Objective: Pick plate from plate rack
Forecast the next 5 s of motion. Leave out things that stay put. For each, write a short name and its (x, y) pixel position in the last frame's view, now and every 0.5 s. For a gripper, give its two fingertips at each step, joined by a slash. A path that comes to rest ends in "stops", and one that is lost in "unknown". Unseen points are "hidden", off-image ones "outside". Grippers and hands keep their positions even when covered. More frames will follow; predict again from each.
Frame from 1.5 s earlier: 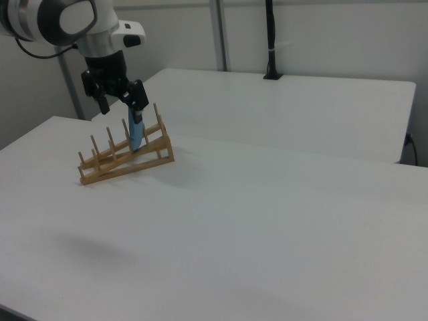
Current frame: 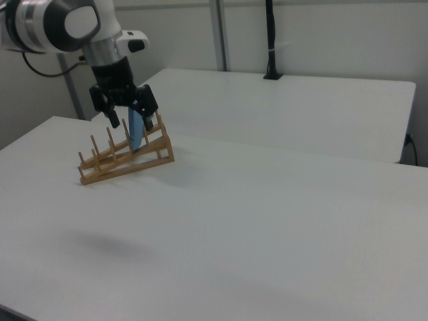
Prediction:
blue plate: (136, 120) (136, 120) (136, 120) (136, 120) (135, 120) (135, 120) (135, 120) (136, 109) (133, 100) (119, 107) (116, 127)
gripper: (150, 129)/(119, 127) (159, 100)/(130, 101) (151, 80)/(125, 83) (149, 105)/(130, 107) (144, 110)/(126, 111) (140, 113)/(127, 114) (142, 115)/(134, 115) (141, 114)/(140, 114) (140, 86)/(138, 86) (133, 92)/(131, 92) (129, 118)/(127, 118)

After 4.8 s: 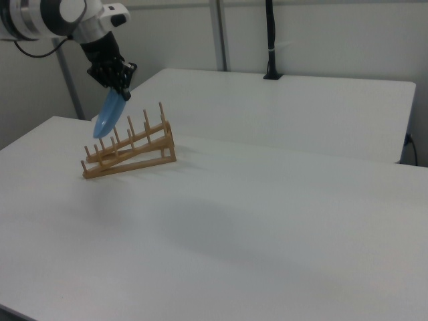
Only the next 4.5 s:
blue plate: (111, 110) (121, 148) (131, 186) (139, 217) (139, 226) (142, 227) stops
gripper: (129, 99)/(127, 99) (138, 145)/(136, 144) (157, 186)/(155, 185) (170, 215)/(168, 215) (180, 224)/(166, 220) (196, 202)/(165, 193) (175, 158)/(152, 145) (146, 131)/(128, 117) (153, 118)/(126, 109) unknown

